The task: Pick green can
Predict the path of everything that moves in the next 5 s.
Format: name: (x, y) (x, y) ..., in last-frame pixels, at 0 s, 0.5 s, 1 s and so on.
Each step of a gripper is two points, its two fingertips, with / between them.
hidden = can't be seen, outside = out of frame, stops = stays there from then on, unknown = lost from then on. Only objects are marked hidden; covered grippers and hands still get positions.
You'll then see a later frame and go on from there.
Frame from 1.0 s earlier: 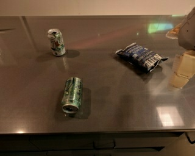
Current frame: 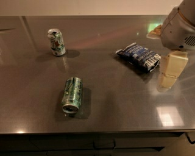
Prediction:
green can: (72, 95) (72, 95) (72, 95) (72, 95) (72, 95) (72, 95) (72, 95) (74, 96) (76, 96) (74, 88) (70, 75)
robot gripper: (147, 37)/(160, 91) (119, 42)/(144, 94) (92, 49)/(128, 96) (72, 58)/(118, 98) (58, 68)/(109, 100) (53, 77)/(105, 101) (47, 86)/(101, 103) (56, 90)/(94, 101) (66, 94)/(87, 99) (64, 85)/(85, 92) (60, 71)/(81, 81)

